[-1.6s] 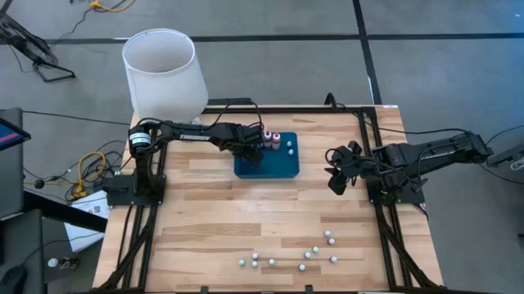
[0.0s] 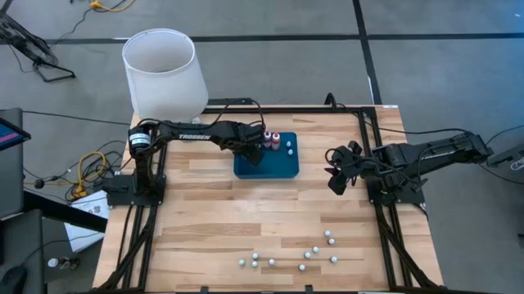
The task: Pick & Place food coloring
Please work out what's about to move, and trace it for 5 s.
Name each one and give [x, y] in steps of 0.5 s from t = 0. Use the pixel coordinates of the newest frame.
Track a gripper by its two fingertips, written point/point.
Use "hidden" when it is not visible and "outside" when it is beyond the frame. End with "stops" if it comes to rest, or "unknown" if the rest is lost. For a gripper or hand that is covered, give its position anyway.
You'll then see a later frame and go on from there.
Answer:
robot's left gripper: [240, 149]/[245, 153] [242, 145]/[247, 149] [260, 157]/[262, 164] [267, 179]/[267, 186] [283, 189]/[283, 197] [269, 195]/[271, 203] [236, 195]/[238, 202] [231, 197]/[233, 204] stops
robot's right gripper: [325, 169]/[328, 163] [325, 169]/[328, 164] [330, 195]/[329, 188] [334, 225]/[332, 218] [336, 225]/[333, 218] [338, 227]/[336, 220] [331, 233]/[328, 226] [328, 235]/[327, 228] stops

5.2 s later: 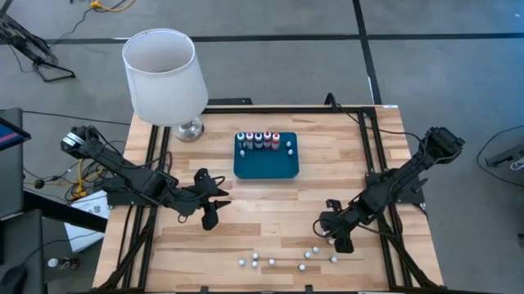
small white-capped food coloring bottle: [327, 234] hidden hidden hidden [295, 167] [287, 151] hidden hidden hidden hidden hidden
robot's left gripper: [229, 195]/[231, 202] [228, 195]/[230, 202] [228, 194]/[230, 201] [228, 193]/[230, 200] [229, 190]/[231, 197] [230, 185]/[233, 191] [229, 183]/[233, 189] [229, 182]/[232, 188] stops
robot's right gripper: [326, 236]/[325, 232] [326, 235]/[326, 232] [325, 227]/[325, 225] [309, 204]/[309, 201] [295, 166]/[295, 164] [286, 152]/[287, 150] stops

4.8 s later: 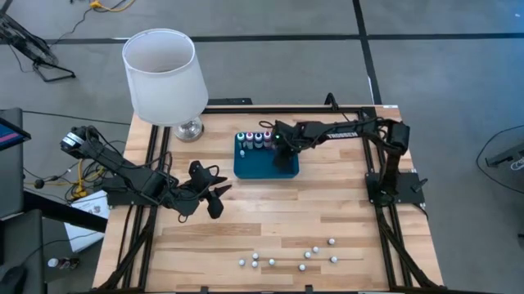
robot's left gripper: [228, 179]/[231, 186] [228, 179]/[231, 185] [228, 179]/[231, 185] [229, 198]/[231, 205] [236, 239]/[235, 246] [243, 252]/[243, 260] [244, 256]/[243, 264] stops
robot's right gripper: [282, 153]/[283, 151] [281, 152]/[284, 148] [280, 150]/[284, 145] [290, 155]/[291, 149] [316, 184]/[315, 177] [339, 211]/[337, 204] [342, 217]/[340, 210] [342, 217]/[340, 210] [339, 215]/[337, 208] stops

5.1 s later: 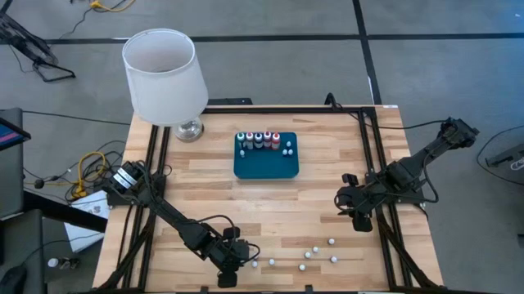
small white-capped food coloring bottle: [242, 263] [242, 263] [241, 242] hidden hidden hidden hidden hidden hidden hidden hidden
robot's left gripper: [243, 260]/[242, 265] [243, 260]/[243, 264] [242, 226]/[243, 229] [243, 179]/[245, 182] [247, 155]/[249, 157] [245, 159]/[247, 162] [249, 164]/[251, 166] [247, 158]/[248, 161] [247, 158]/[249, 160] stops
robot's right gripper: [338, 214]/[337, 207] [338, 214]/[337, 207] [338, 214]/[337, 207] [336, 213]/[335, 207] [334, 211]/[333, 204] [331, 207]/[331, 200] stops

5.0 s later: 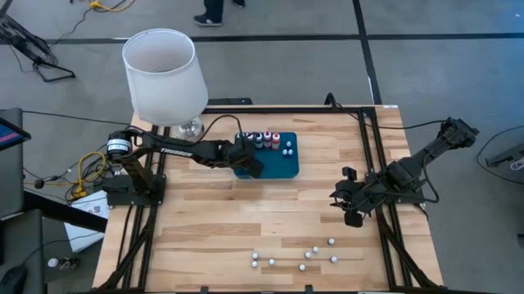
robot's left gripper: [251, 158]/[253, 160] [249, 164]/[251, 165] [248, 162]/[250, 163] [248, 162]/[251, 164] [247, 161]/[251, 164] [248, 162]/[251, 164] [246, 161]/[253, 166] [246, 161]/[253, 166] [254, 154]/[260, 160] [276, 165]/[279, 175] [257, 174]/[258, 186]
robot's right gripper: [330, 205]/[330, 198] [330, 205]/[330, 198] [330, 205]/[330, 198] [331, 205]/[330, 198] [331, 205]/[330, 198] [331, 205]/[330, 198] [331, 205]/[330, 198] [331, 205]/[330, 198] [332, 204]/[331, 197] [332, 206]/[332, 199] [331, 218]/[330, 211]

